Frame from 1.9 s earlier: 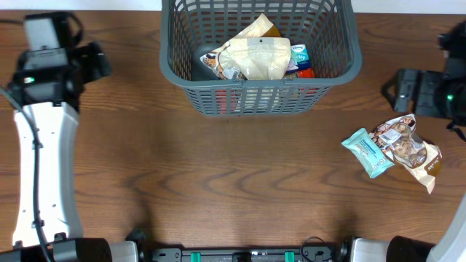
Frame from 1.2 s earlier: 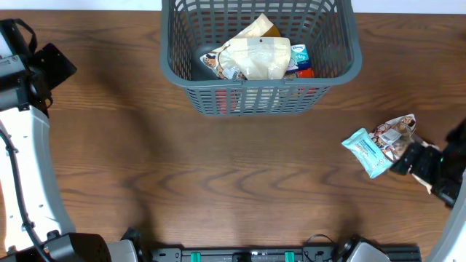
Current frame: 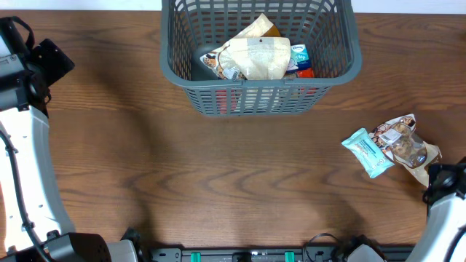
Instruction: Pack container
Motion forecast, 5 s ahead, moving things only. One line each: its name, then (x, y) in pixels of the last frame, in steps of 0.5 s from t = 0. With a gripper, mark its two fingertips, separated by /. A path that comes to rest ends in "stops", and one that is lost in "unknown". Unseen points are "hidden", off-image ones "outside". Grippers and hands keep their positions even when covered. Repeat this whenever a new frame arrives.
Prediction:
robot's left gripper: (15, 81)/(53, 56) (17, 83)/(55, 58) (17, 84)/(56, 58) (17, 84)/(56, 58) (17, 84)/(56, 59) (18, 85)/(56, 60) (19, 87)/(57, 62) (19, 88)/(58, 63) (23, 87)/(61, 63) stops
robot's right gripper: (443, 178)/(443, 218) (440, 154)/(447, 191) (421, 142)/(447, 162) (409, 162)/(447, 178) (408, 164)/(447, 151) (397, 165)/(428, 145) (392, 164)/(423, 145) (402, 155)/(434, 136) (413, 153)/(447, 135) (404, 160)/(436, 144) (400, 159)/(432, 144)

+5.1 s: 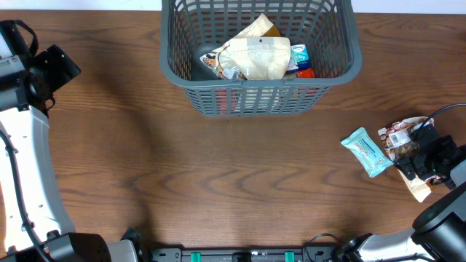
brown and cream snack pouch: (414, 154) (417, 156) (418, 147) (442, 85) (458, 46) hidden hidden hidden (253, 27) (271, 45) (283, 53)
robot's left gripper: (24, 86)/(62, 62) (26, 86)/(64, 62) (27, 86)/(65, 62) (27, 85)/(65, 62) (26, 84)/(64, 60) (35, 76)/(76, 57) (48, 72)/(89, 54) (60, 68)/(101, 53) stops
robot's right gripper: (399, 159)/(431, 145) (409, 154)/(420, 150) (417, 146)/(417, 146) (448, 83)/(448, 83) outside outside outside outside (252, 23)/(252, 23) (280, 58)/(280, 58) (291, 62)/(293, 62)

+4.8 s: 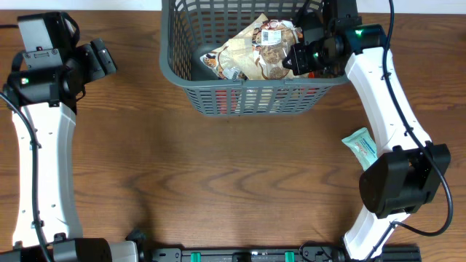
brown and cream snack pouch: (275, 49) (293, 58) stops
teal wipes packet: (367, 152) (367, 152) (367, 152) (367, 152) (367, 152) (367, 152) (367, 152) (367, 152) (369, 151) (371, 146) (438, 20)
robot's left gripper: (62, 69)/(103, 54) (62, 68)/(103, 54) (61, 67)/(103, 54) (60, 65)/(103, 53) (31, 69)/(81, 54) (22, 70)/(76, 55) (19, 64)/(75, 51) stops
robot's right gripper: (289, 62)/(289, 62) (266, 36)/(295, 26) outside (439, 36)/outside (425, 110)/outside (371, 150)/(405, 156) (366, 152)/(397, 142) (357, 157)/(383, 146) (361, 152)/(372, 149) (369, 146)/(369, 146) (443, 8)/(443, 8)

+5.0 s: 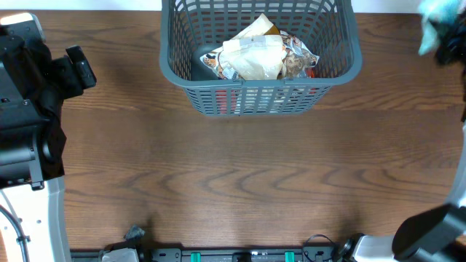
teal wipes packet: (438, 20) (346, 15) (266, 14) (237, 34) (225, 42) stops
robot's left gripper: (19, 63)/(75, 51) (25, 61)/(79, 51) (27, 64)/(80, 53) (28, 65)/(81, 55) (29, 65)/(82, 55) (39, 84)/(90, 73) (44, 129)/(95, 115) (51, 190)/(101, 170) (57, 197)/(103, 175) (79, 176)/(123, 161) (84, 171)/(129, 159)
robot's right gripper: (443, 8)/(443, 8) outside (261, 8)/(262, 6) (252, 26)/outside (357, 10)/outside (410, 112)/(452, 131) (401, 140)/(448, 149) (363, 197)/(414, 193) (348, 248)/(404, 245) outside outside/(402, 258)

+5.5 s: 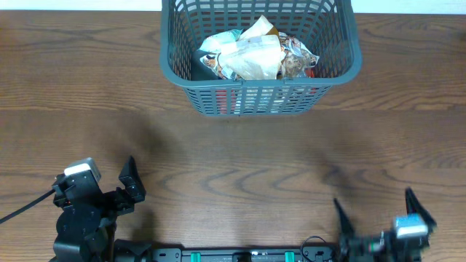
robot's left gripper: (84, 170)/(129, 159) (84, 170)/(129, 159) (84, 170)/(129, 159) (84, 170)/(129, 159) (84, 170)/(129, 159) (84, 170)/(129, 159) (84, 170)/(129, 159) (84, 170)/(129, 159) (68, 152)/(115, 138) (47, 171)/(95, 156) (61, 171)/(105, 159)
robot's right gripper: (344, 195)/(397, 188) (339, 157)/(382, 153) (328, 153)/(364, 150) (327, 153)/(365, 148) (327, 154)/(365, 148) (320, 155)/(357, 147) (307, 160)/(343, 147) stops

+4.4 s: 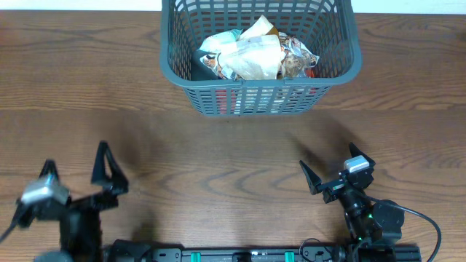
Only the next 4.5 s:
robot's left gripper: (52, 160)/(101, 145) (53, 176)/(98, 164) (101, 147)/(136, 138) (109, 152)/(141, 141) (98, 155)/(130, 141) stops

